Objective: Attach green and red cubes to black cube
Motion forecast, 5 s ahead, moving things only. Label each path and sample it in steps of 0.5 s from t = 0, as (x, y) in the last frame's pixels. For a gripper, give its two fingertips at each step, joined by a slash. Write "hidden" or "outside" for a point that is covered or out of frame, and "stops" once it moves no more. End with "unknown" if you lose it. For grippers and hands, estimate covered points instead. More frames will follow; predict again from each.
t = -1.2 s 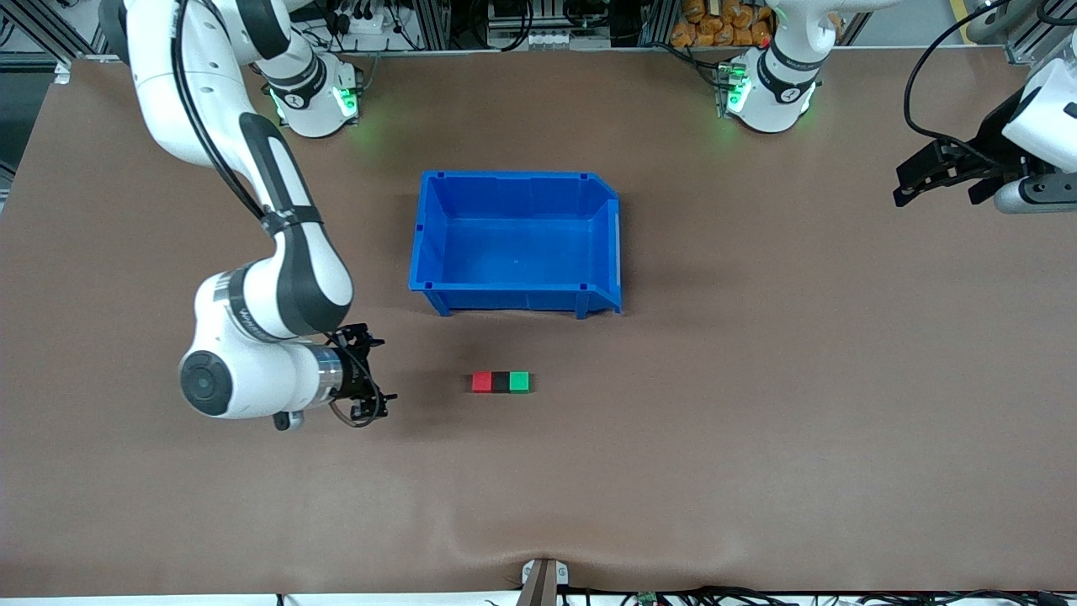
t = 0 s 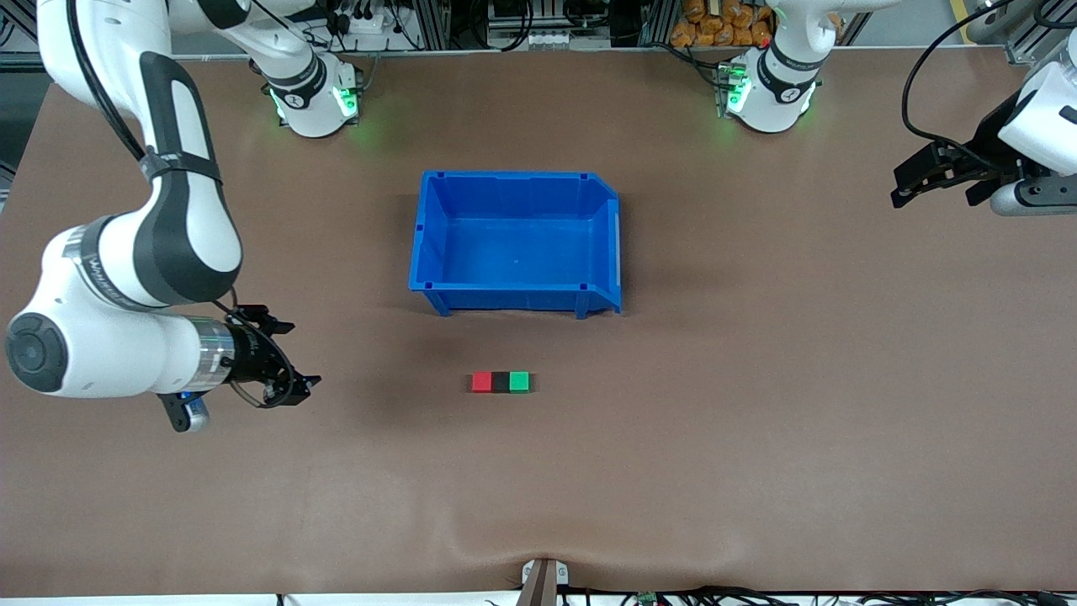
left gripper: (321, 379)/(294, 327) (287, 366)/(256, 317) (253, 353)/(218, 307) (220, 340)/(180, 298) (188, 326)/(143, 291) (155, 305)/(102, 280) (114, 273)/(49, 263) (105, 242)/(34, 236) (107, 215)/(37, 210) (110, 204)/(38, 201) (111, 204)/(37, 205)
right gripper: (894, 204)/(968, 200) (894, 204)/(968, 200) (894, 204)/(968, 200) (894, 204)/(968, 200) (894, 204)/(968, 200) (894, 204)/(968, 200) (894, 204)/(968, 200) (894, 204)/(968, 201) (895, 208)/(970, 205) (894, 223)/(968, 219) (893, 226)/(967, 222)

